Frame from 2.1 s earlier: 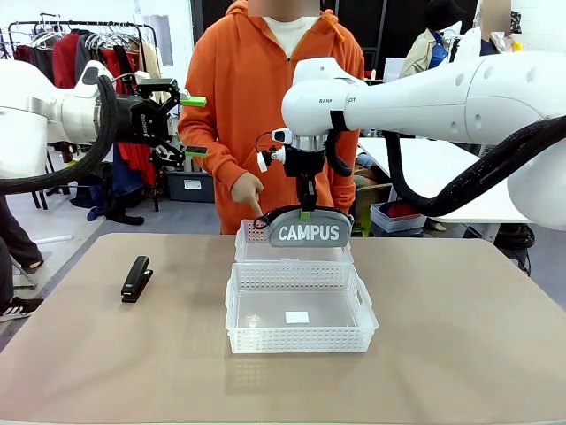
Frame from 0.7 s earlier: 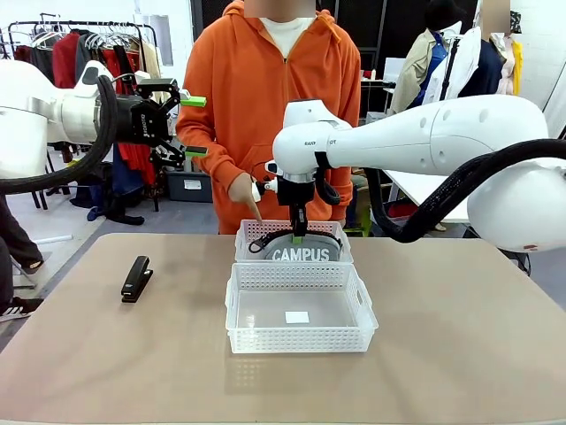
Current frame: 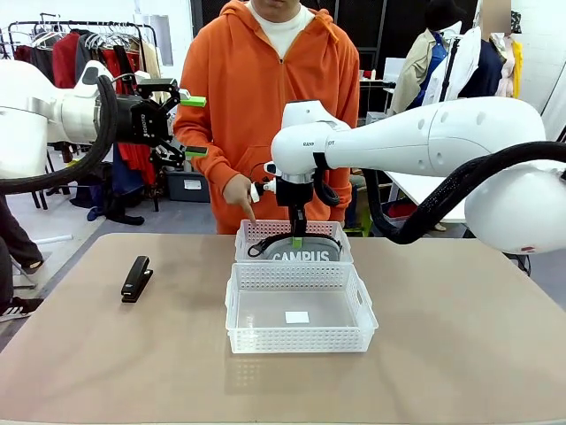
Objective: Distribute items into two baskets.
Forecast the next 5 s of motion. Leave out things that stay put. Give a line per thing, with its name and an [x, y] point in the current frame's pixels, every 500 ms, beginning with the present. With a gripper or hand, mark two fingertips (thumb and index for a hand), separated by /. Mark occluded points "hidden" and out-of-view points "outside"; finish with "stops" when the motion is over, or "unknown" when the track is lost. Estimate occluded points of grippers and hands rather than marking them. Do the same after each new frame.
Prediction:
hand on the left: [251, 200]/[255, 223] [251, 200]/[255, 224] [251, 199]/[255, 223] [252, 198]/[256, 221] [232, 219]/[229, 233] [217, 237]/[209, 245] [220, 242]/[213, 251] stops
robot's right gripper: [297, 239]/[298, 247] [298, 227]/[300, 242] [299, 225]/[301, 240] [300, 225]/[301, 240] [301, 223]/[301, 238] [315, 200]/[303, 204] [337, 163]/[320, 148] [337, 160]/[321, 143] [346, 153]/[331, 131] [377, 127]/[364, 91] [401, 113]/[395, 71]

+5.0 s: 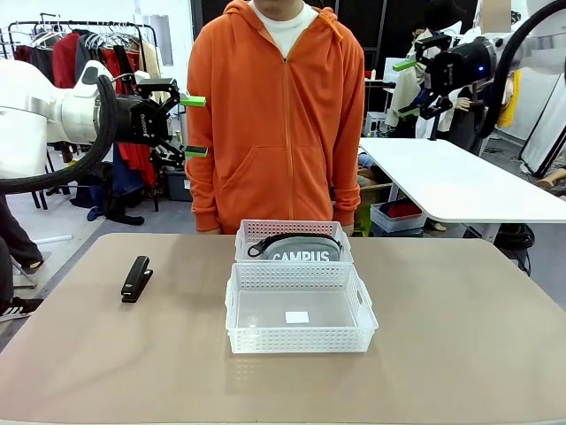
hand on the left: [220, 243]/[213, 252] [220, 243]/[213, 252] [220, 243]/[213, 252] [220, 237]/[212, 246] [204, 194]/[196, 200] [186, 211]/[161, 229] [179, 225]/[144, 251] [179, 222]/[146, 249] [182, 219]/[151, 246] [188, 217]/[157, 243] [190, 216]/[159, 243]
robot's right gripper: [401, 113]/[395, 71] [413, 120]/[410, 76] [425, 141]/[427, 97] [424, 147]/[427, 103] stops

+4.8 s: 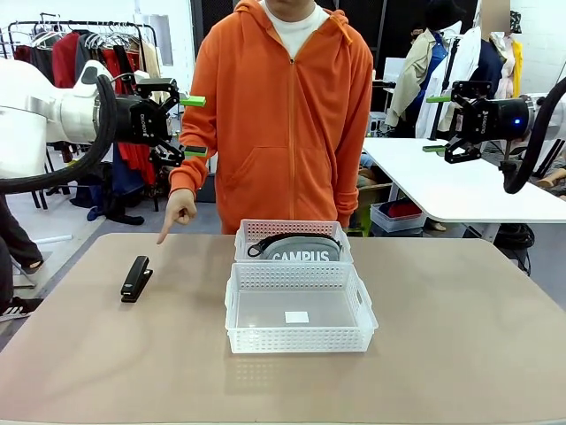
robot's left gripper: [205, 104]/[207, 149] [205, 104]/[207, 149] [214, 108]/[215, 152] [216, 106]/[218, 151] [216, 107]/[219, 152] [216, 107]/[218, 152] [217, 107]/[219, 152] [219, 118]/[219, 164] [213, 138]/[205, 187] [190, 141]/[173, 192] [191, 145]/[174, 195]

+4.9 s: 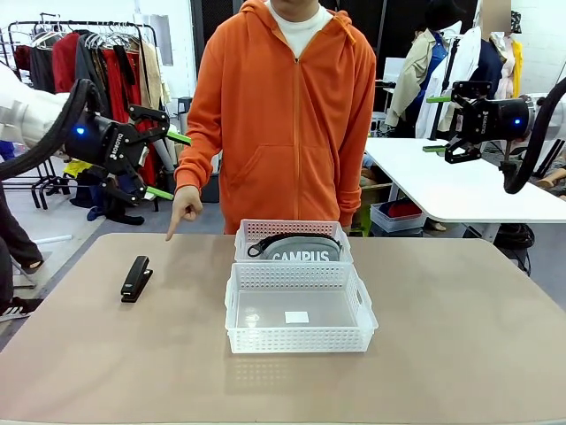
robot's left gripper: [190, 143]/[173, 193] [191, 145]/[174, 195] [194, 151]/[168, 196] [179, 184]/[138, 204] [182, 214]/[141, 224] [184, 213]/[143, 223] [179, 222]/[139, 226] [167, 249]/[130, 246] [153, 268]/[115, 266] [154, 278]/[117, 277] [145, 280]/[125, 279]

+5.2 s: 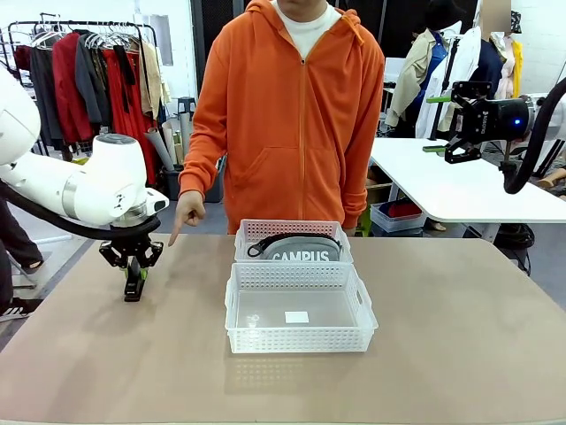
black stapler: [134, 279] [124, 245] [113, 211] [113, 183] [119, 166] [119, 167] [119, 167] [119, 167] [140, 167] [166, 167] [192, 171]
hand on the left: [199, 218]/[170, 245] [205, 212]/[181, 236] [211, 206]/[192, 226] [226, 221]/[220, 228] [225, 236]/[218, 243] [239, 192]/[235, 205] [256, 214]/[252, 242] [258, 223]/[253, 256] stops
hand on the right: [344, 239]/[348, 249] [344, 239]/[347, 248] [343, 238]/[347, 248] [342, 238]/[345, 247] [341, 236]/[344, 246] [337, 234]/[340, 244] [328, 230]/[331, 239] [327, 230]/[330, 240] [329, 231]/[333, 240] stops
robot's left gripper: [142, 278]/[129, 278] [131, 262]/[118, 262] [123, 214]/[108, 215] [124, 172]/[109, 173] [130, 165]/[115, 165] [130, 166]/[115, 166] [130, 166]/[115, 166] [130, 166]/[115, 166] [143, 166]/[129, 165] [175, 162]/[166, 158] [189, 169]/[183, 165]

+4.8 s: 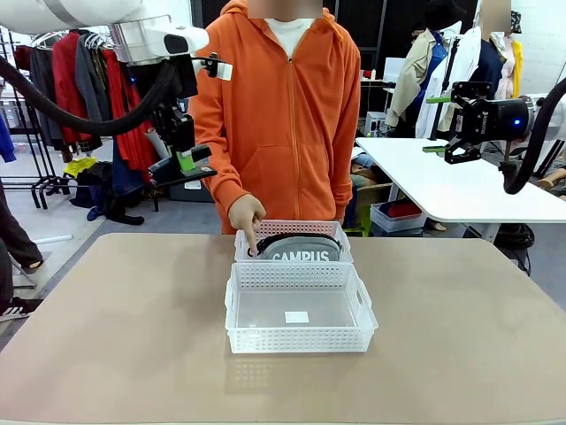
black stapler: [181, 166] [208, 178] [234, 189] [282, 234] [303, 272] [307, 282] [310, 288] [308, 300] [305, 305] stops
robot's left gripper: [188, 167]/[182, 163] [189, 169]/[183, 164] [236, 188]/[233, 181] [293, 232]/[292, 222] [311, 282]/[311, 272] [314, 282]/[313, 272] [315, 290]/[314, 281] [313, 302]/[312, 293] [310, 307]/[309, 298] [306, 311]/[301, 294] [305, 306]/[297, 281]

